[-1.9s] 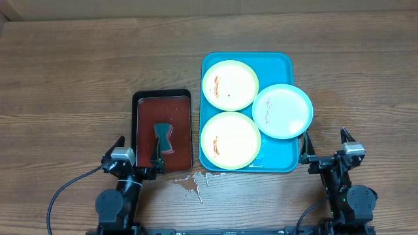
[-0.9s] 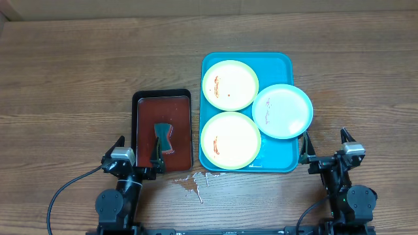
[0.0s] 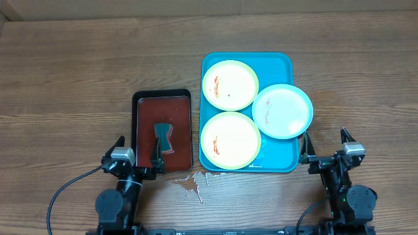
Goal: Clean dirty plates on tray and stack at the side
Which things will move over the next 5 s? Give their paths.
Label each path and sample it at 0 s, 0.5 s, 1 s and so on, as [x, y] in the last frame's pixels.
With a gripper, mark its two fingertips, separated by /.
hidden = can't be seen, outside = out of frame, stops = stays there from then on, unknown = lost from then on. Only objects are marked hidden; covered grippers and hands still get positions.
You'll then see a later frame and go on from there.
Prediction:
robot's left gripper: [123, 138]/[156, 138] [123, 138]/[156, 138] [123, 138]/[156, 138] [123, 138]/[156, 138] [123, 138]/[156, 138] [123, 138]/[156, 138] [123, 138]/[156, 138] [123, 137]/[156, 138] [128, 134]/[161, 139] [130, 120]/[163, 124] [142, 105]/[172, 98]
robot's right gripper: [306, 132]/[342, 129] [306, 132]/[342, 129] [306, 132]/[342, 129] [306, 132]/[342, 129] [306, 132]/[342, 129] [306, 132]/[342, 129] [306, 132]/[342, 129] [306, 132]/[342, 129] [303, 131]/[339, 125] [300, 131]/[336, 122] [283, 110]/[312, 103]

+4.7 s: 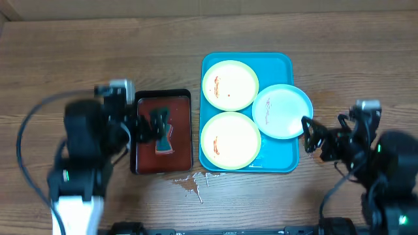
green and orange sponge: [164, 138] [164, 138] [164, 138] [164, 138] [164, 138] [167, 138] [169, 137] [176, 132] [187, 121] [206, 124] [216, 139]
robot's left gripper: [133, 108]/[166, 108] [149, 114]/[170, 108] [136, 130]/[158, 125] [139, 127]/[161, 122] [156, 139]/[167, 136] [163, 141]/[163, 140] [163, 131]/[164, 131] [170, 136]/[170, 136] [169, 118]/[169, 118] [226, 116]/[226, 116] [213, 136]/[213, 136]
robot's right gripper: [301, 120]/[337, 115] [267, 121]/[292, 115] [252, 139]/[271, 139] [263, 140]/[266, 140] [265, 140]/[265, 140] [264, 140]/[265, 140] [263, 141]/[268, 141] stops

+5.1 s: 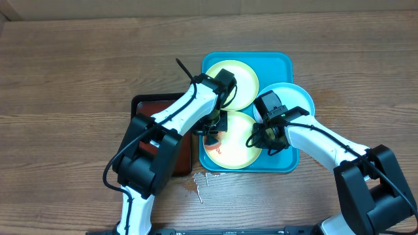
green and orange sponge: [212, 139] [218, 140] [223, 146] [216, 139] [215, 139] [220, 142] [226, 138] [228, 136] [214, 141] [222, 128] [224, 127]
robot's left gripper: [209, 135]/[209, 135] [221, 135]/[221, 135] [227, 143]/[227, 143] [213, 133]/[213, 133] [230, 135]/[230, 135] [216, 137]/[216, 137] [213, 126]/[213, 126] [234, 138]/[234, 139] [213, 137]/[213, 137] [218, 118]/[218, 118] [241, 123]/[241, 123]

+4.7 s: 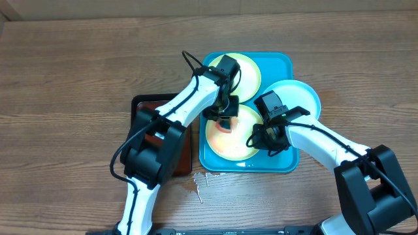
green and orange sponge: [225, 123] [224, 130] [224, 138] [224, 141] [198, 126] [162, 120] [164, 135] [165, 138] [165, 138] hidden hidden
yellow plate: [235, 132] [234, 134] [233, 136] [233, 136] [233, 136] [233, 137] [235, 140] [207, 134] [172, 125] [167, 117] [166, 118]
robot's left gripper: [230, 119]/[230, 119] [244, 124]/[244, 124] [219, 135]/[219, 135] [233, 141]/[233, 141] [201, 115]/[202, 115] [160, 122]/[160, 122] [151, 140]/[169, 135] [116, 105]/[137, 92] [103, 106]/[132, 85] stops
robot's right gripper: [264, 143]/[266, 143] [264, 143]/[267, 143] [264, 142]/[267, 142] [264, 142]/[267, 142] [264, 142]/[267, 142] [264, 142]/[267, 142] [267, 144]/[267, 144] [250, 109]/[250, 109] [208, 116]/[208, 116] [201, 117]/[201, 117] [195, 122]/[195, 122]

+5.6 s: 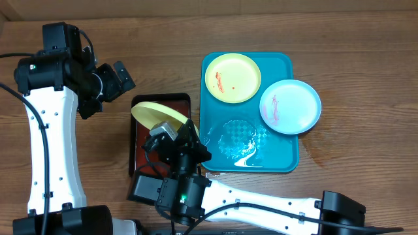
yellow plate: [165, 121] [163, 119] [164, 118] [241, 74] [323, 89] [340, 116] [329, 120] stops
light blue plate: [291, 107] [291, 107] [291, 107] [291, 107] [291, 107] [290, 107] [289, 107] [289, 107] [286, 111] [249, 138] [242, 141]
robot's right gripper: [194, 123]/[194, 123] [193, 123]/[193, 123] [195, 120]/[195, 120] [248, 89]/[248, 89] [377, 103]/[377, 103] [357, 147]/[357, 147] [336, 128]/[346, 136] [313, 104]/[326, 109] [318, 120]/[318, 120] [279, 136]/[279, 136] [273, 139]/[280, 140]

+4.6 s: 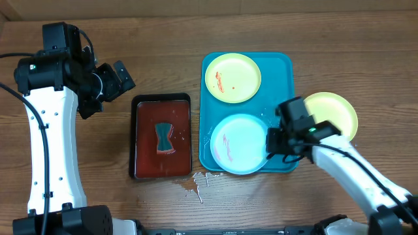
green and orange sponge: [165, 138] [165, 138] [165, 138] [166, 140] [161, 130] [160, 131] [158, 123] [212, 115] [233, 131] [222, 133] [234, 145]
robot's left gripper: [103, 105]/[132, 84] [109, 107]/[138, 85] [148, 129]/[174, 122] [165, 141]/[165, 141] [160, 132]/[160, 132] [157, 123]/[157, 123] [156, 125]/[157, 125] [211, 104]/[211, 104] [234, 130]/[234, 130] [216, 127]/[217, 127] [241, 141]/[241, 141]
robot's right gripper: [275, 143]/[275, 143] [273, 134]/[281, 135] [276, 132]/[285, 132] [276, 133]/[285, 134] [294, 127]/[304, 130] [280, 134]/[289, 136] [274, 135]/[282, 136] [270, 139]/[270, 139] stops

